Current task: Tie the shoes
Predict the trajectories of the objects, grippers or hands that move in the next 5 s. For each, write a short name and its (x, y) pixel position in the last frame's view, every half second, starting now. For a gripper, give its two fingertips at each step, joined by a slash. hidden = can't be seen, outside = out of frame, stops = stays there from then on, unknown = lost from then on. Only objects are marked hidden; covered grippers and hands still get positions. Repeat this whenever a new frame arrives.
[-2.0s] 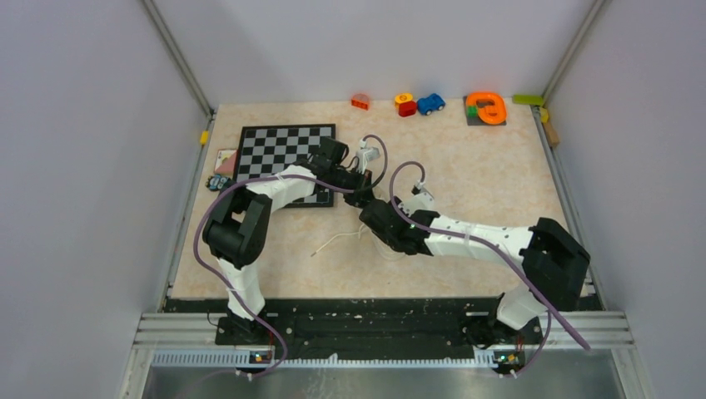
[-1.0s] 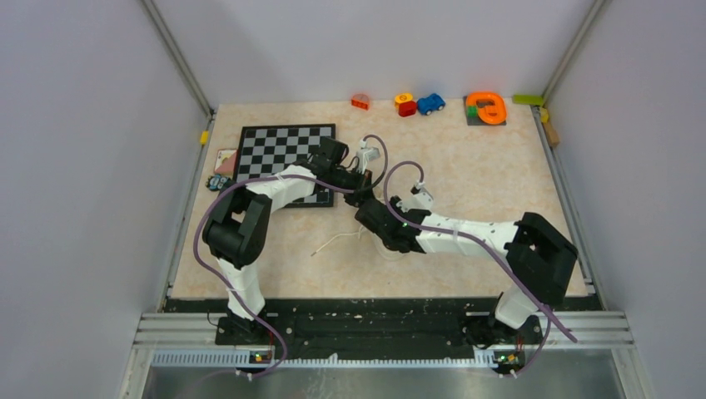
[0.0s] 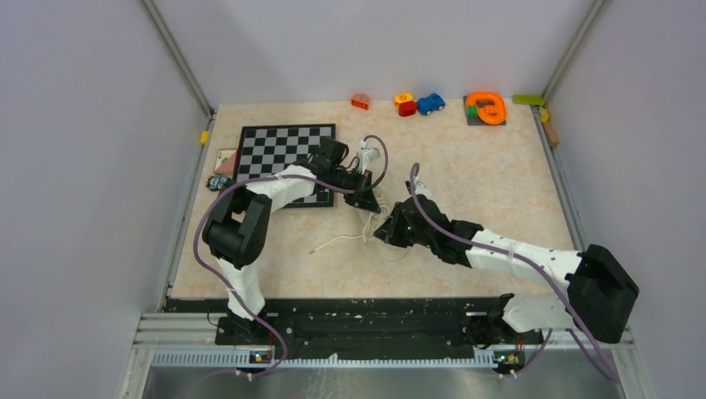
robot's right gripper: (376, 233)/(376, 233) (378, 239)/(379, 239) (382, 240)/(382, 240) (385, 235)/(385, 235) (384, 228)/(384, 228) (388, 221)/(388, 221) (386, 205)/(390, 206) (391, 191)/(401, 196) (388, 196)/(399, 202) (387, 200)/(392, 203) (390, 206)/(391, 207)

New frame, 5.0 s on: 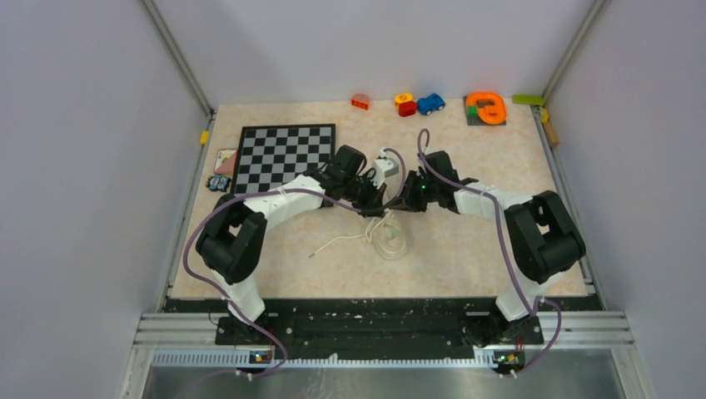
robot's left gripper: (384, 215)/(384, 215) (372, 210)/(383, 223) (355, 221)/(367, 232) (362, 223)/(367, 228) (345, 212)/(345, 212) (340, 223)/(340, 223) (346, 192)/(346, 192) (382, 162)/(382, 162) (405, 175)/(405, 175) (353, 178)/(353, 178) (333, 226)/(333, 226)
robot's right gripper: (390, 206)/(391, 207) (412, 180)/(413, 180) (435, 156)/(435, 156) (430, 157)/(431, 157) (465, 154)/(465, 154) (489, 169)/(490, 169) (459, 173)/(459, 173) (347, 256)/(347, 256) (306, 267)/(306, 267) (444, 165)/(444, 165) (479, 180)/(479, 180)

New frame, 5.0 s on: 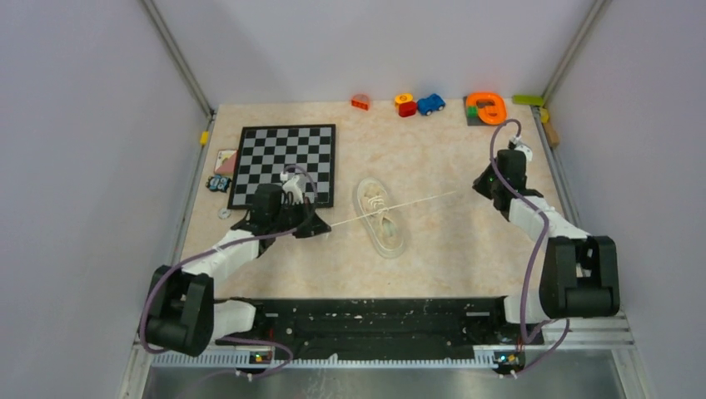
robot's left gripper: (330, 227)/(330, 227) (321, 227)/(321, 227) (365, 211)/(365, 211) (385, 221)/(385, 221) (354, 204)/(354, 204) (345, 202)/(345, 202) (339, 195)/(339, 195) (320, 197)/(320, 197) (350, 191)/(350, 191) (383, 198)/(383, 198) (314, 207)/(314, 207)
robot's right gripper: (477, 182)/(477, 182) (477, 185)/(477, 185) (464, 182)/(465, 183) (427, 186)/(443, 186) (400, 209)/(411, 199) (389, 215)/(395, 204) (384, 212)/(384, 212) (399, 208)/(399, 208) (396, 212)/(396, 212) (394, 209)/(394, 209) (410, 215)/(411, 215)

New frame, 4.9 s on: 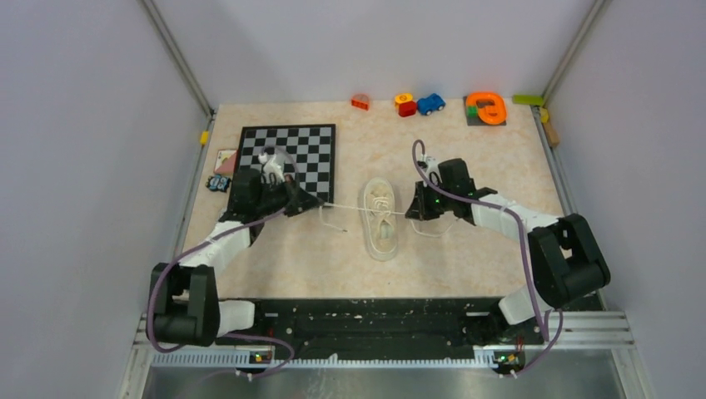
robot's left gripper: (323, 201)/(323, 201) (312, 210)/(313, 209) (357, 213)/(372, 226) (370, 219)/(379, 237) (387, 225)/(388, 229) (381, 221)/(381, 221) (368, 216)/(368, 216) (367, 220)/(367, 220) stops
robot's right gripper: (408, 215)/(408, 215) (417, 220)/(417, 220) (407, 227)/(416, 224) (399, 231)/(406, 229) (416, 212)/(428, 209) (412, 221)/(427, 217) (393, 238)/(405, 233) (394, 223)/(420, 211) (395, 232)/(408, 222) (390, 228)/(396, 222) (395, 223)/(395, 223)

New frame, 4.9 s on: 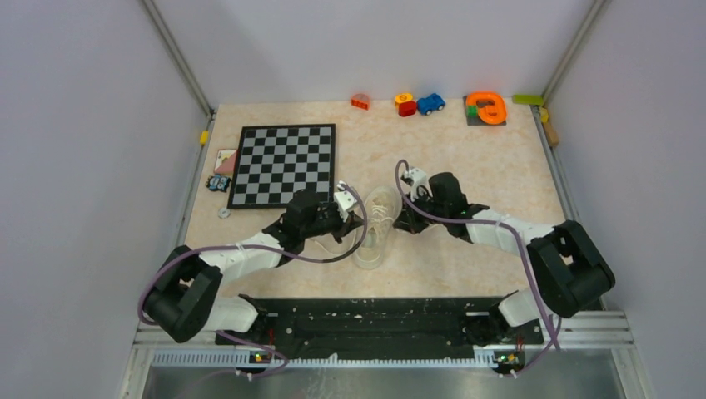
robot's left gripper: (364, 221)/(364, 221) (349, 213)/(349, 213) (353, 217)/(353, 217) (362, 215)/(362, 215) (366, 214)/(366, 214) (369, 213)/(369, 213) (376, 206)/(376, 206) (363, 210)/(368, 216) (354, 222)/(361, 232) (358, 231)/(362, 238) (365, 232)/(365, 232)
robot's right gripper: (394, 224)/(394, 224) (414, 228)/(414, 228) (415, 226)/(415, 226) (411, 212)/(411, 211) (412, 206)/(412, 206) (405, 206)/(405, 206) (393, 207)/(393, 207) (396, 207)/(396, 207) (397, 208)/(397, 208) stops

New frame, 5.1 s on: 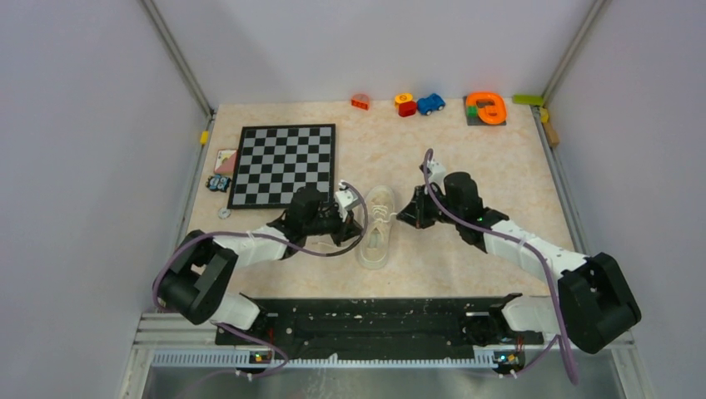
robot's left gripper: (365, 230)/(365, 230) (359, 222)/(359, 222) (345, 202)/(345, 202) (327, 223)/(327, 223) (343, 212)/(343, 212) stops
robot's right gripper: (398, 216)/(398, 216) (398, 222)/(398, 222) (408, 204)/(408, 204) (420, 224)/(420, 224) (400, 213)/(401, 213) (402, 215)/(407, 215) (404, 220)/(421, 218) (409, 221)/(424, 216) (412, 226)/(423, 221) (411, 224)/(417, 221) (415, 218)/(415, 218)

